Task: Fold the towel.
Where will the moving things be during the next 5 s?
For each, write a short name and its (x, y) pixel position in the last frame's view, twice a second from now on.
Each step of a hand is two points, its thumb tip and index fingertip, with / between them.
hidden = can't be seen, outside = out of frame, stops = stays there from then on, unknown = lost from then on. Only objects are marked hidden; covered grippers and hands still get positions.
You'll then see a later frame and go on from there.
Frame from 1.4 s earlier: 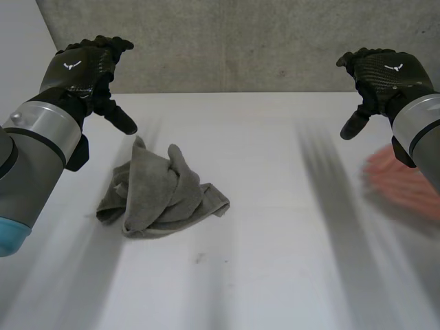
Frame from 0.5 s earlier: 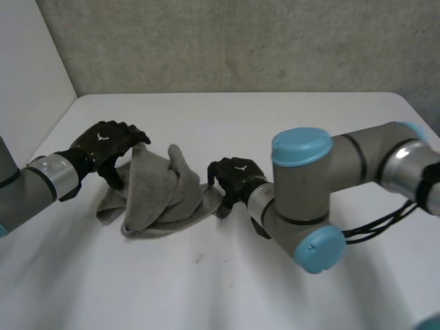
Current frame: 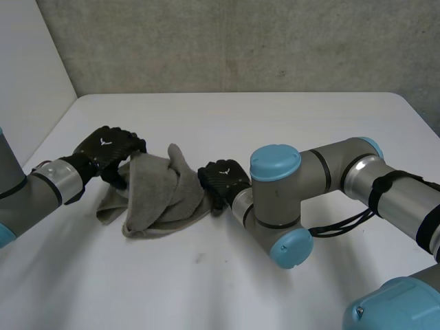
grey towel: (159, 195) (184, 176) (209, 157) (234, 138) (235, 130) (225, 178) (223, 188) (224, 188) (224, 188) (225, 188) (223, 170)
left hand: (124, 186)/(144, 151) (105, 152)/(125, 121) (87, 119)/(107, 91) (69, 86)/(88, 62) (124, 71)/(140, 53) (131, 181)/(144, 165) (124, 195)/(143, 159) (121, 201)/(141, 171) (122, 197)/(143, 169) (133, 201)/(155, 175) (125, 158)/(142, 137)
right hand: (216, 213)/(203, 186) (269, 156)/(255, 133) (322, 99)/(306, 81) (375, 41)/(357, 29) (341, 58)/(328, 44) (331, 182)/(316, 166) (341, 209)/(327, 192) (348, 210)/(333, 193) (347, 214)/(333, 197) (347, 214)/(333, 198) (360, 182)/(346, 164)

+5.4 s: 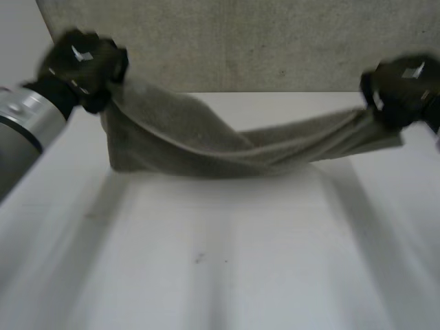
grey towel: (222, 138) (266, 190) (234, 24) (226, 179) (224, 181) (223, 181) (222, 174) (218, 187) (216, 215) (220, 219) (220, 219)
left hand: (103, 105)/(120, 82) (98, 126)/(110, 105) outside (123, 201)/(133, 186) (118, 203)/(129, 185) (126, 216)/(137, 192) (101, 191)/(109, 169) (75, 162)/(84, 142) (73, 156)/(85, 140) (97, 183)/(109, 167) (101, 188)/(112, 171)
right hand: (388, 125)/(371, 109) (426, 67)/(410, 56) outside (338, 214)/(322, 197) (344, 211)/(329, 195) (342, 218)/(326, 201) (372, 181)/(356, 162) (408, 140)/(391, 124) (384, 170)/(362, 150) (311, 265)/(281, 229) (310, 286)/(279, 243)

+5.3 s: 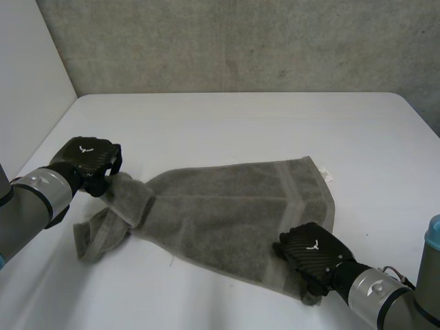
grey towel: (220, 219) (220, 217) (208, 201) (252, 148) (242, 139) (224, 138) (232, 180) (239, 189) (247, 198) (254, 208) (257, 199)
left hand: (103, 190)/(114, 174) (103, 190)/(114, 174) (97, 187)/(107, 172) (71, 114)/(84, 97) (95, 110)/(105, 94) (98, 159)/(107, 138) (104, 229)/(115, 201) (101, 233)/(115, 207) (98, 237)/(114, 213) (95, 241)/(113, 219) (123, 190)/(135, 176)
right hand: (309, 298)/(277, 251) (310, 276)/(287, 251) (361, 201)/(344, 179) outside (383, 83)/(371, 68) (374, 144)/(361, 128) (383, 201)/(368, 184) (401, 207)/(385, 189) (418, 212)/(402, 195) (436, 217)/(419, 201) (395, 178)/(384, 163)

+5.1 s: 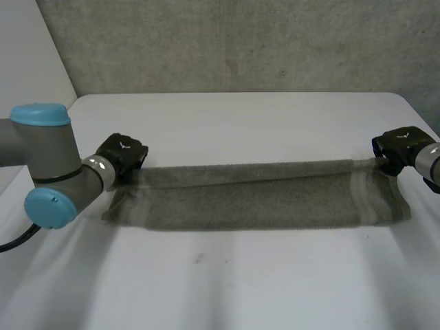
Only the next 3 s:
grey towel: (257, 197) (256, 196) (256, 196) (256, 195) (256, 193) (276, 195) (309, 199)
left hand: (129, 179)/(139, 167) (123, 166)/(142, 132) (117, 172)/(138, 133) (122, 211)/(141, 189) (124, 216)/(148, 174) (123, 217)/(149, 165) (120, 213)/(146, 158)
right hand: (387, 171)/(377, 155) (387, 159)/(374, 123) (389, 154)/(377, 115) (374, 196)/(361, 174) (376, 211)/(354, 171) outside outside

